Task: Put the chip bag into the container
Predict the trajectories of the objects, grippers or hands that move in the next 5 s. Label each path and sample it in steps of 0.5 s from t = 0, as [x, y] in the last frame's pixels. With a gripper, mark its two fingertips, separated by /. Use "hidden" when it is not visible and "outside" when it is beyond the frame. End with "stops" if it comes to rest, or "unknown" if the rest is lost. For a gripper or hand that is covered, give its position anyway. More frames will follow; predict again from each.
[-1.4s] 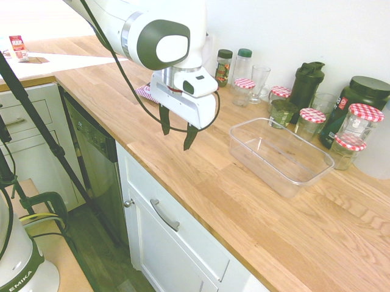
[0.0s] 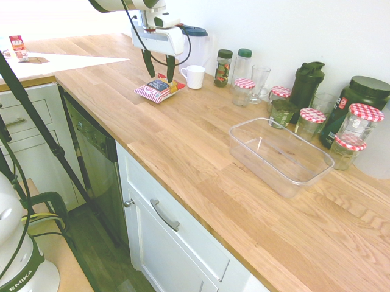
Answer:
red and white striped chip bag: [159, 90] [159, 90] [160, 89] [160, 89] [162, 90] [164, 90] [163, 86] [168, 68] [197, 73] [237, 92] [264, 115]
gripper: [171, 79]/[154, 74] [173, 70]/[157, 66] [176, 79]/[161, 75] [176, 81]/[161, 77] [178, 84]/[165, 79] [175, 86]/[167, 82] [170, 82]/[169, 81] [173, 62]/[173, 62] [211, 65]/[211, 65] [250, 85]/[250, 85] [278, 109]/[278, 109]

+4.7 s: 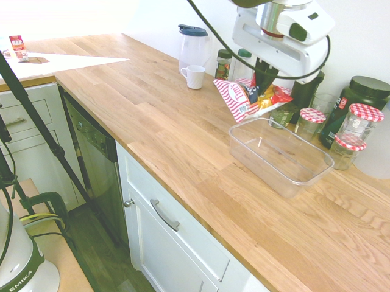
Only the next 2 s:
red and white striped chip bag: [251, 99] [271, 123] [273, 139] [274, 146] [274, 151]
gripper: [260, 92]/[260, 92] [281, 118]/[281, 118] [282, 136]/[282, 136] [283, 142]/[283, 142] [282, 147]/[282, 147]

